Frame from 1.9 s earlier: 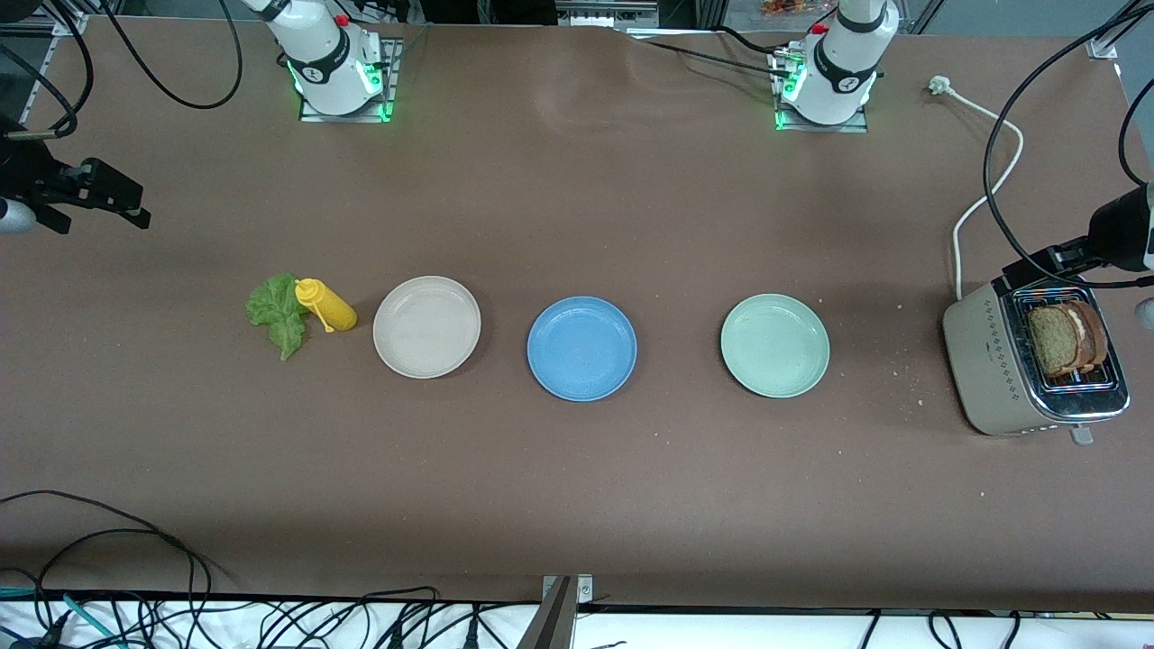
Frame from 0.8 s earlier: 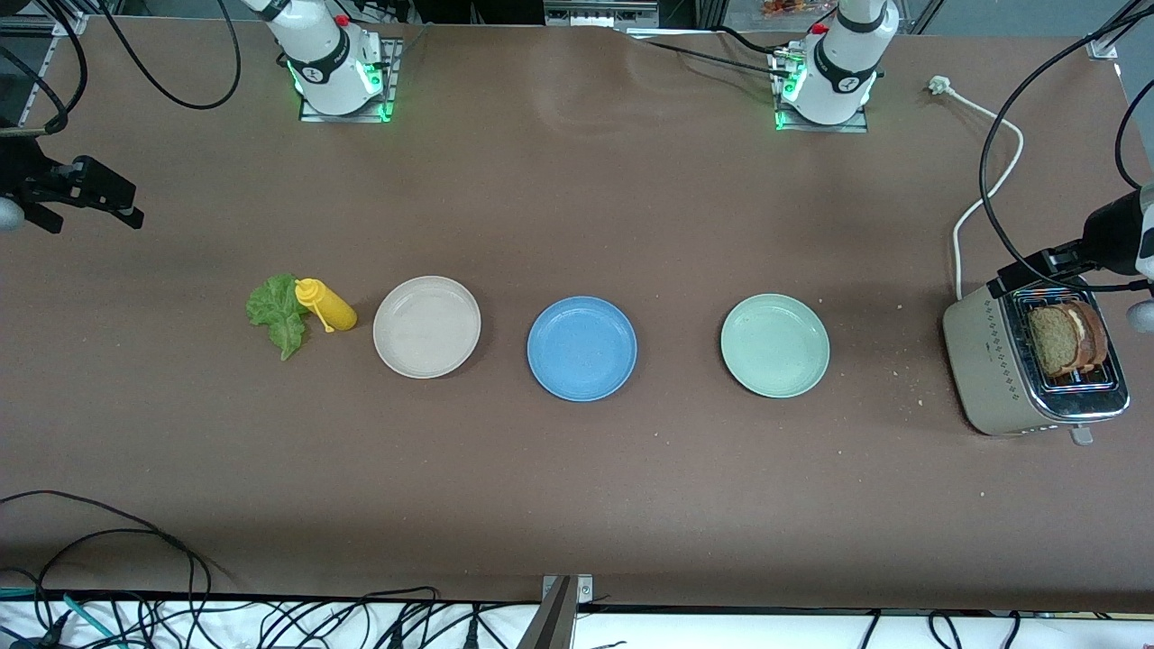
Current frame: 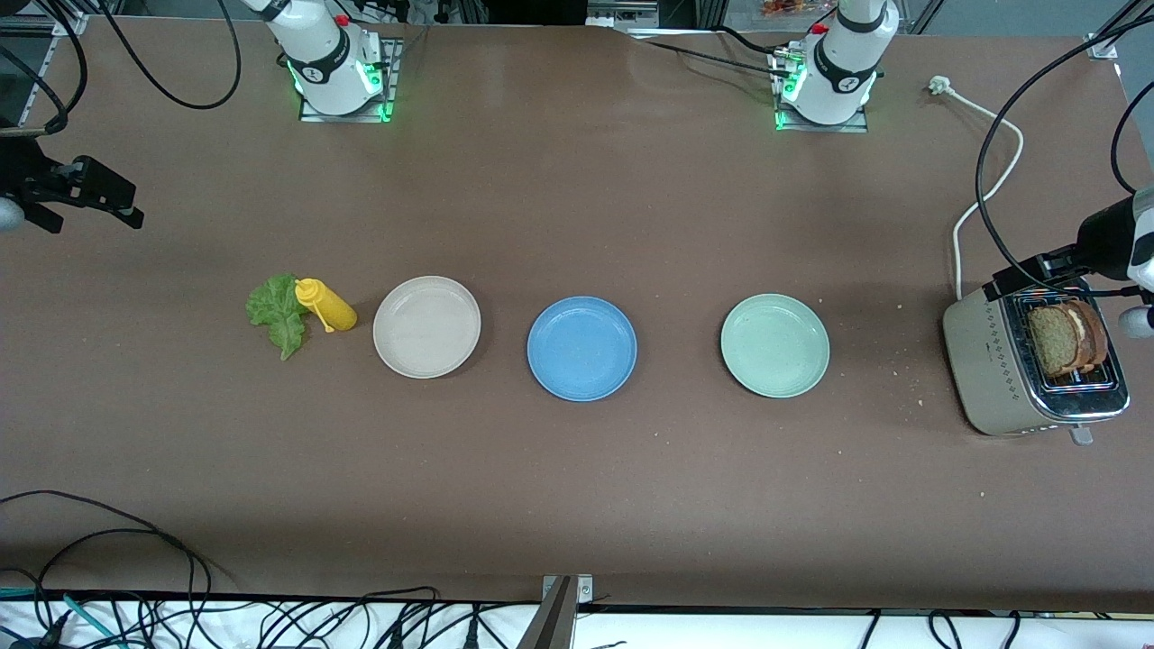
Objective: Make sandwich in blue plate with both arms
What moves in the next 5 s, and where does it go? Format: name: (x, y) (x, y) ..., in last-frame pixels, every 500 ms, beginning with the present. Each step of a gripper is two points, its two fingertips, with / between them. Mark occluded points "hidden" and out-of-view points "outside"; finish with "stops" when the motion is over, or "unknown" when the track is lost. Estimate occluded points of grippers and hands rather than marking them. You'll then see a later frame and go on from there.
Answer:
robot's left gripper: (987, 292)/(1046, 276) (987, 292)/(1046, 276) (987, 292)/(1046, 276) (987, 292)/(1046, 276) (988, 293)/(1049, 277) (989, 293)/(1049, 277) (989, 293)/(1049, 277) (989, 293)/(1049, 277) (1022, 312)/(1082, 299) (1033, 350)/(1091, 341) (1031, 367)/(1089, 361)

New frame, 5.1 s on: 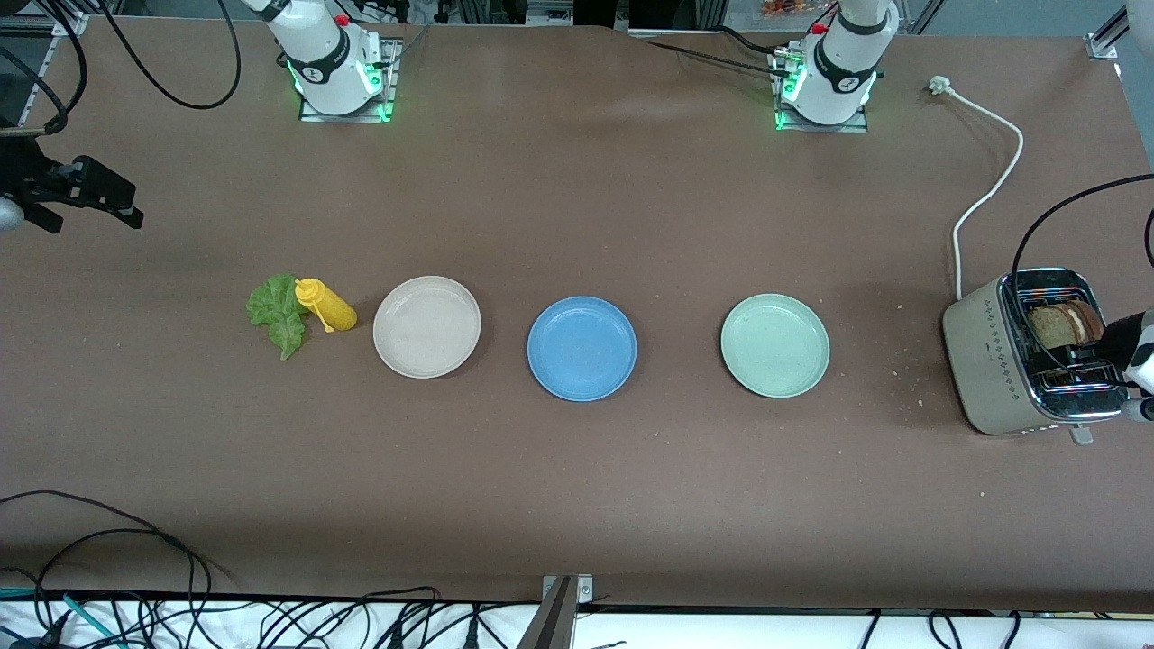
slice of brown bread: (1053, 339) (1053, 339) (1053, 339) (1053, 339) (1053, 339) (1053, 339) (1052, 338) (1047, 335) (1064, 335) (1092, 328) (1003, 327)
robot's left gripper: (1030, 368)/(1087, 362) (1032, 370)/(1092, 365) (1029, 370)/(1087, 365) (1030, 369)/(1089, 364) (1032, 369)/(1091, 364) (1024, 364)/(1079, 359) (1028, 357)/(1063, 354) (1044, 354)/(1053, 353) (1074, 348)/(1081, 348) (1120, 334)/(1128, 333) (1035, 335)/(1040, 332)

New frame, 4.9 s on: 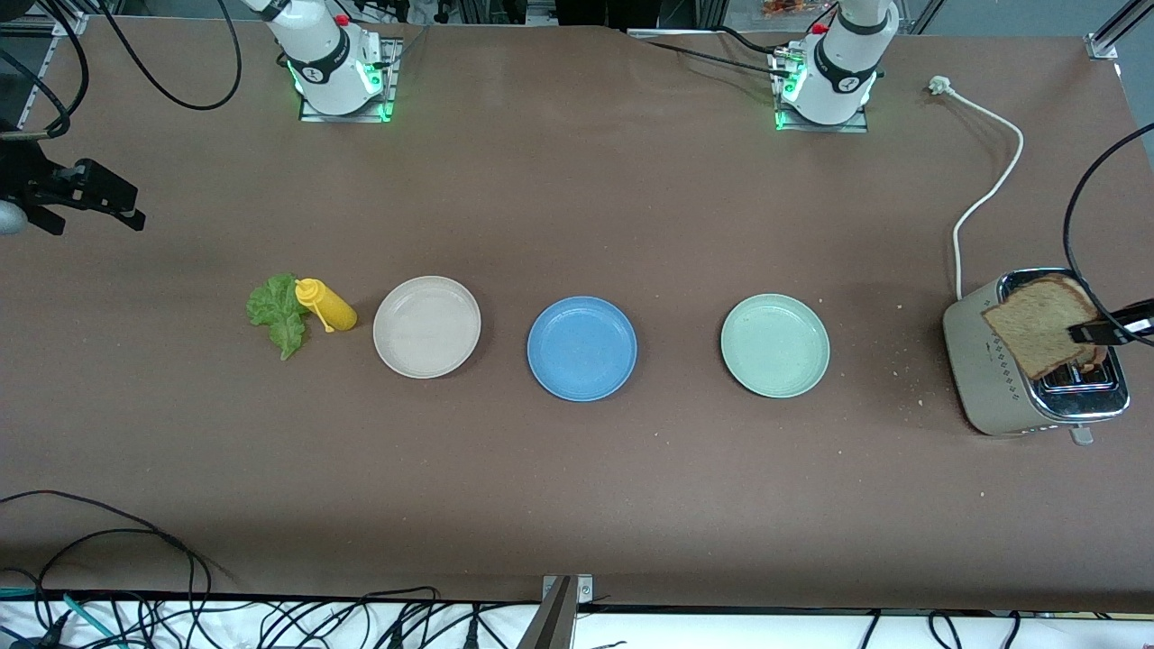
slice of brown bread: (1040, 326) (900, 330) (747, 366) (682, 364) (617, 361) (587, 358) (576, 353) (570, 350) (573, 351) stops
robot's left gripper: (1069, 334)/(1075, 331) (933, 342)/(936, 338) (779, 373)/(781, 369) (649, 363)/(652, 360) (612, 358)/(615, 356) (605, 359)/(608, 357) (593, 355)/(596, 353) (583, 350)/(586, 348) (586, 353)/(590, 350) (592, 366)/(613, 350) (600, 353)/(631, 334)

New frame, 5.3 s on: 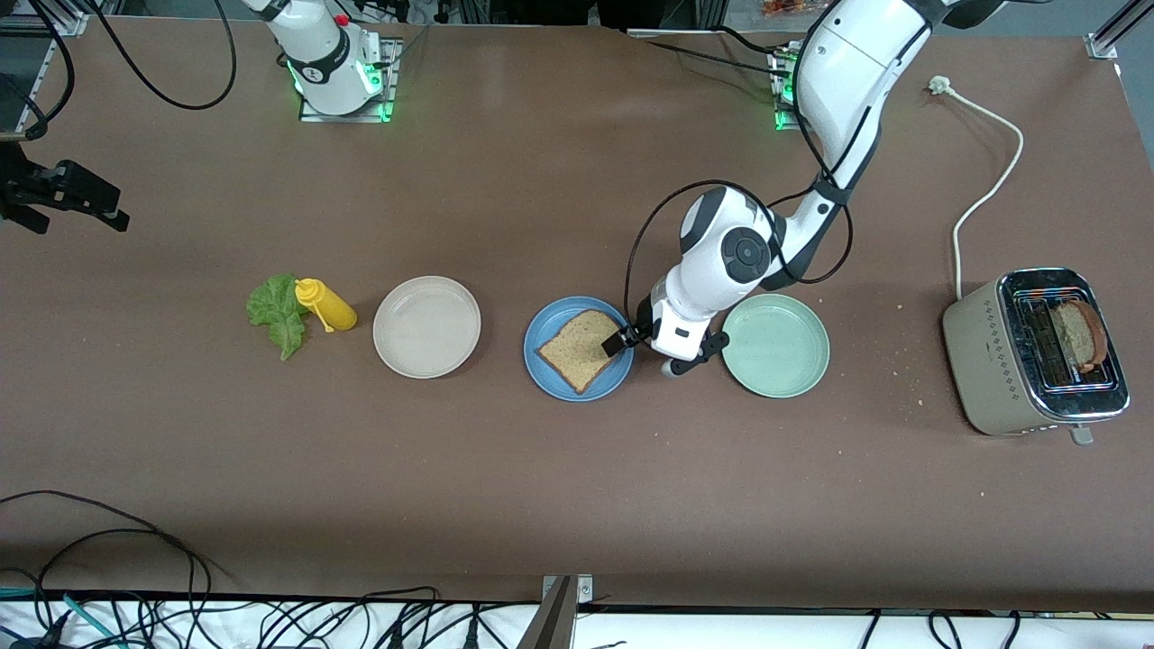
green lettuce leaf: (278, 314) (278, 314) (278, 314) (278, 314) (278, 314) (278, 314) (276, 316) (273, 318) (266, 324) (225, 319) (248, 316)
robot's left gripper: (606, 351)/(642, 331) (675, 349)/(715, 324) (827, 340)/(872, 310) (960, 323)/(1016, 298) (982, 316)/(1044, 295) (982, 311)/(1048, 296) (977, 309)/(1043, 294) stops
robot's right gripper: (48, 227)/(122, 224) (50, 227)/(123, 225) (75, 234)/(148, 229) (96, 254)/(165, 247) (154, 309)/(209, 305) (213, 323)/(261, 320) (242, 315)/(285, 313) (256, 318)/(277, 317) (253, 327)/(258, 326) (206, 321)/(211, 320) (224, 317)/(229, 316)

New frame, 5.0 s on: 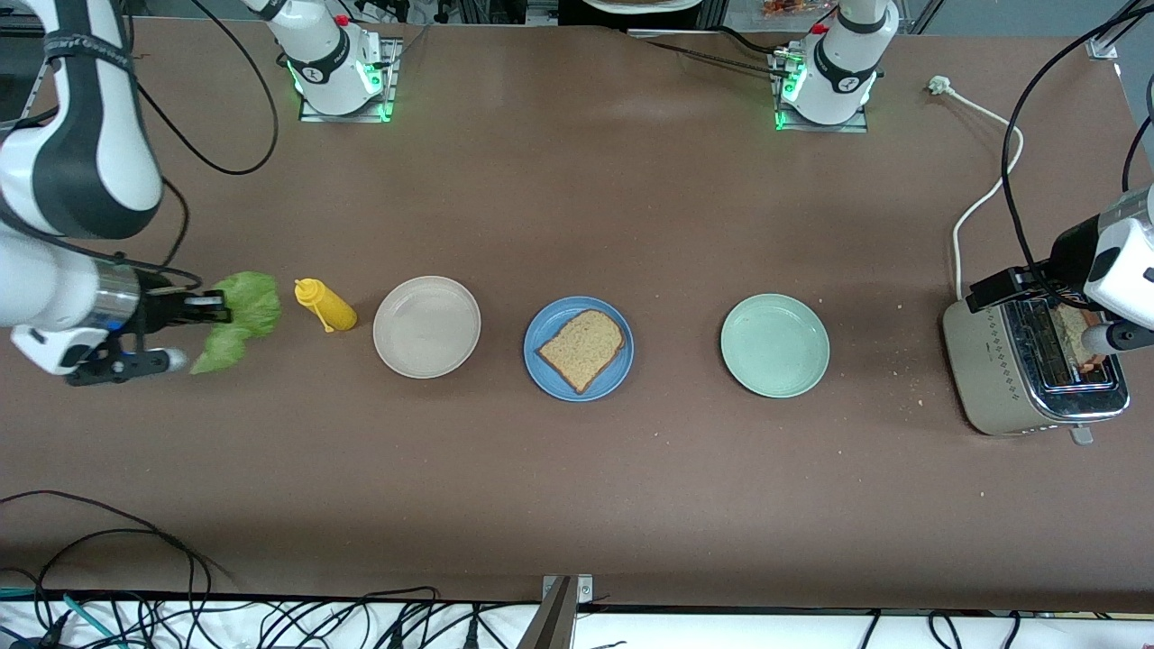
green lettuce leaf: (238, 317) (378, 301) (503, 318) (568, 326) (587, 331) (586, 343) stops
robot's right gripper: (215, 317)/(220, 316) (360, 301)/(365, 301) (493, 315)/(498, 316) (567, 324)/(572, 326) (555, 319)/(587, 334) (532, 332)/(575, 351) (448, 333)/(498, 346) (318, 321)/(377, 319) (228, 303)/(283, 290) (217, 310)/(259, 287) (256, 319)/(274, 283)

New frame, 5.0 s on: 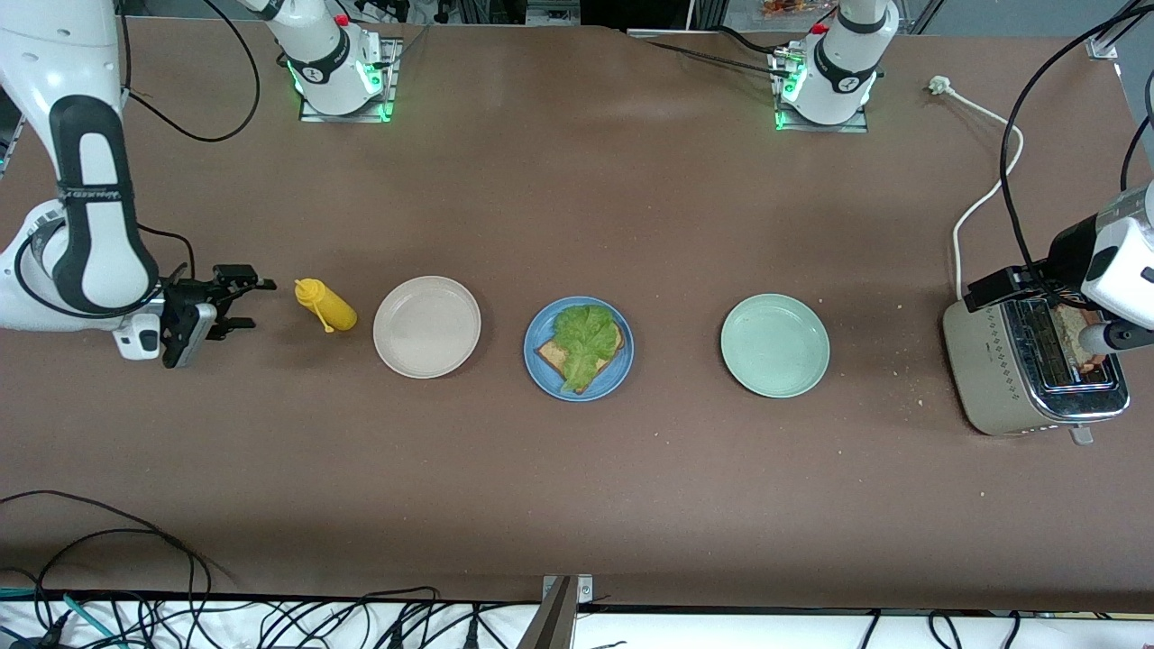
yellow mustard bottle: (326, 305) (326, 305) (326, 305) (326, 304) (334, 308) (369, 328) (404, 348) (432, 340) (453, 322) (463, 320) (469, 319)
robot's left gripper: (968, 303)/(1035, 290) (964, 302)/(1031, 290) (964, 302)/(1031, 290) (965, 302)/(1031, 290) (973, 303)/(1040, 289) (990, 304)/(1056, 289) (1047, 305)/(1112, 288) (1061, 321)/(1125, 304) (1067, 337)/(1124, 322) (1058, 337)/(1099, 326) (1075, 332)/(1083, 330)
robot's right gripper: (252, 320)/(272, 285) (294, 319)/(294, 276) (317, 329)/(312, 282) (326, 321)/(316, 273) (335, 311)/(329, 284) (342, 322)/(340, 313) (380, 347)/(380, 338) (451, 342)/(452, 333) (481, 326)/(481, 318) (492, 324)/(490, 318) (481, 326)/(480, 319)

